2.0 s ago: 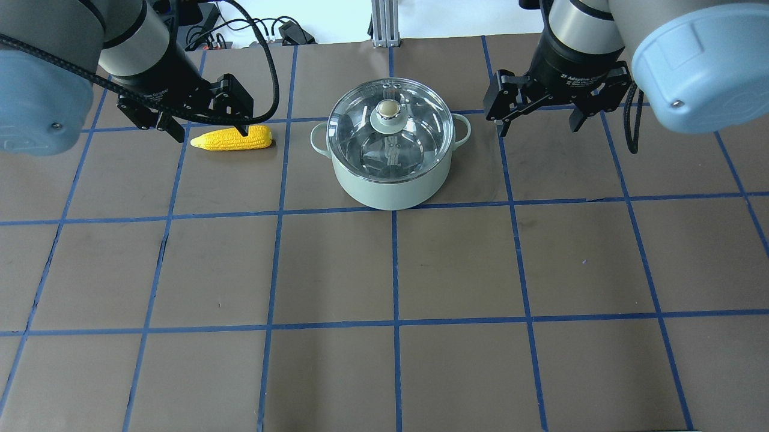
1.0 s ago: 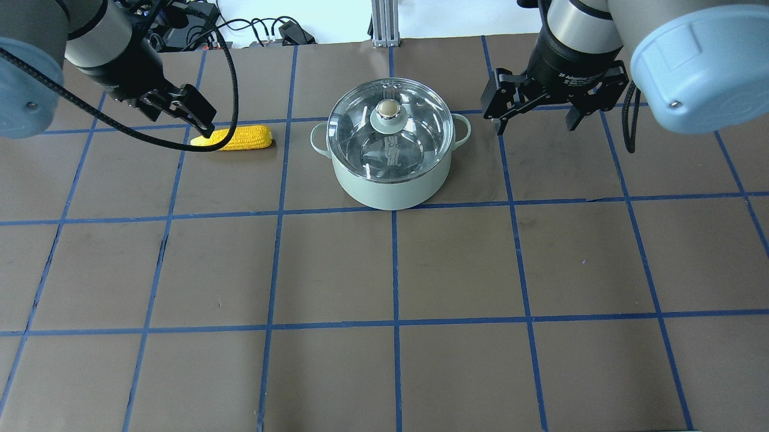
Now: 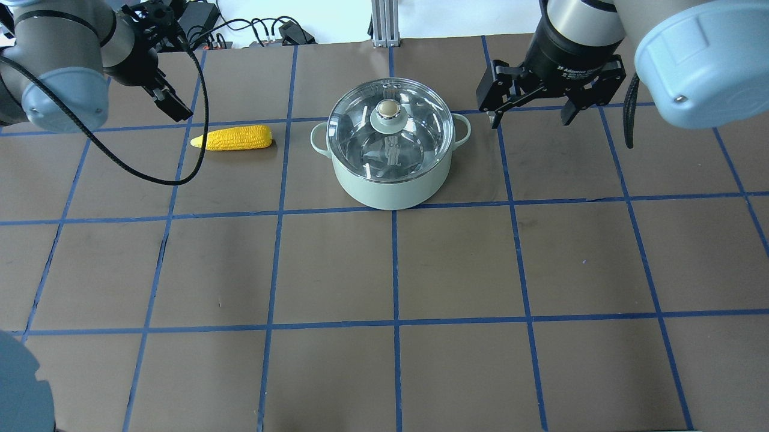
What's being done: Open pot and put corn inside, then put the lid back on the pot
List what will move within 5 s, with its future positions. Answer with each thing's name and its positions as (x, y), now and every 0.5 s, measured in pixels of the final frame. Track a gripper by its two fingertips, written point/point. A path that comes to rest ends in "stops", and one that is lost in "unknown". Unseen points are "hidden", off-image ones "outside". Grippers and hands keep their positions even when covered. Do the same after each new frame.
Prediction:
yellow corn cob: (234, 138) (234, 138) (234, 138) (234, 137) (232, 133) (232, 133) (218, 118) (203, 107) (191, 103) (207, 102) (214, 102)
robot's left gripper: (167, 82)/(191, 117) (193, 103)/(207, 137) (209, 105)/(219, 139) (222, 108)/(231, 141) (230, 117)/(239, 148) (234, 125)/(241, 147) (231, 120)/(238, 134) (200, 99)/(207, 114) (192, 101)/(198, 114) (215, 100)/(221, 113) (220, 100)/(226, 114)
robot's right gripper: (491, 121)/(555, 119) (493, 121)/(558, 119) (490, 115)/(557, 113) (478, 90)/(545, 86) (496, 59)/(563, 51) (503, 61)/(566, 54) (465, 17)/(521, 16) (372, 59)/(423, 61) (362, 83)/(411, 78) (376, 104)/(421, 100) (364, 107)/(409, 106)

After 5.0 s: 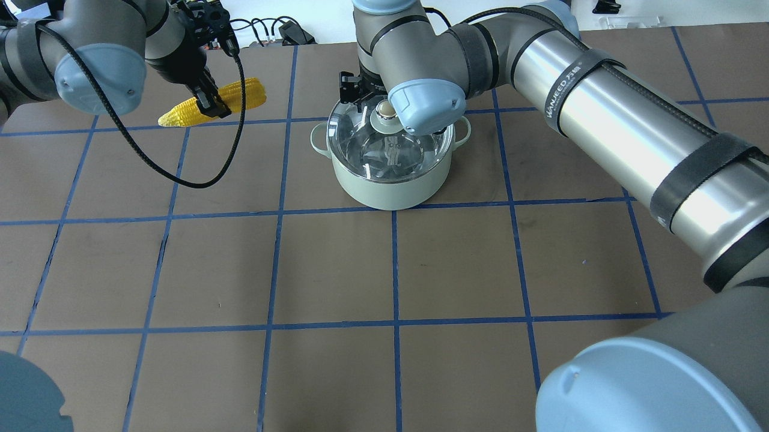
yellow corn cob: (214, 102) (215, 103) (215, 103) (218, 103) (222, 103) (254, 93) (287, 83) (318, 88) (350, 102) (382, 116) (390, 133)
glass pot lid with knob: (390, 128) (390, 128) (390, 128) (390, 128) (393, 128) (420, 120) (447, 112) (483, 109) (523, 109) (563, 109) (572, 98)
robot's left gripper: (220, 100)/(226, 114) (221, 101)/(227, 115) (222, 101)/(228, 115) (223, 101)/(229, 115) (225, 102)/(231, 115) (226, 102)/(232, 116) (260, 85)/(266, 100) (334, 80)/(339, 96) (380, 101)/(384, 117) (386, 110)/(390, 126) (380, 92)/(393, 129)
robot's right gripper: (364, 107)/(409, 106) (373, 108)/(415, 107) (375, 110)/(412, 109) (377, 109)/(407, 109) (379, 107)/(404, 108) (389, 85)/(416, 86) (428, 77)/(457, 78) (452, 82)/(483, 81) (515, 77)/(548, 76) (550, 78)/(584, 76) (560, 65)/(596, 64)

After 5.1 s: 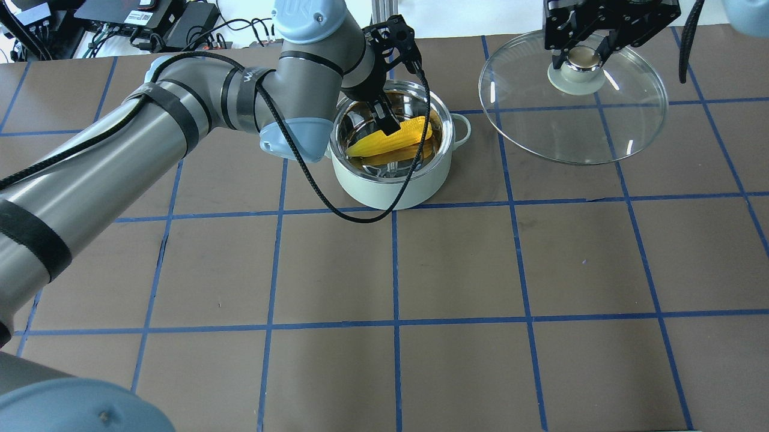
glass pot lid with knob: (574, 95) (540, 80) (486, 75) (428, 98) (414, 106) (400, 115) (388, 123) stops
robot's left gripper: (377, 87)/(394, 127) (352, 88)/(381, 123) (273, 89)/(318, 114) (202, 104)/(259, 114) (169, 131)/(230, 137) stops
robot's right gripper: (558, 62)/(594, 61) (527, 50)/(561, 49) (462, 53)/(491, 52) (398, 81)/(425, 81) (380, 93)/(406, 93) (378, 96)/(404, 96) (378, 98)/(403, 99) stops

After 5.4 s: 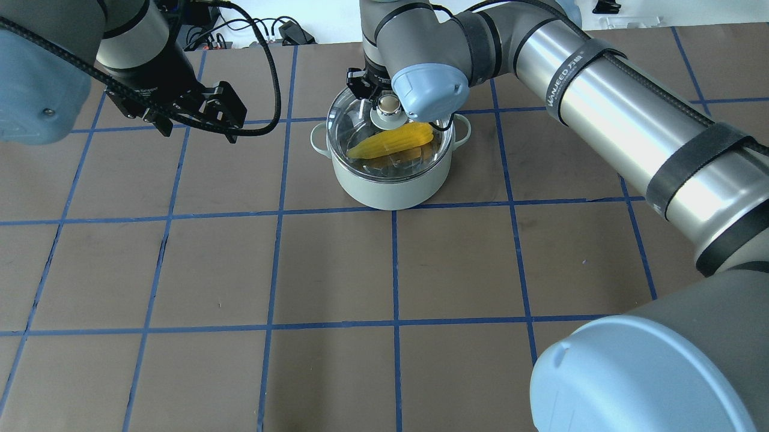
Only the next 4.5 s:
robot's right gripper: (379, 105)/(404, 106) (380, 107)/(405, 108) (381, 110)/(406, 111) (381, 110)/(407, 111) (393, 86)/(445, 86) (468, 103)/(530, 101) (493, 147)/(560, 144) stops

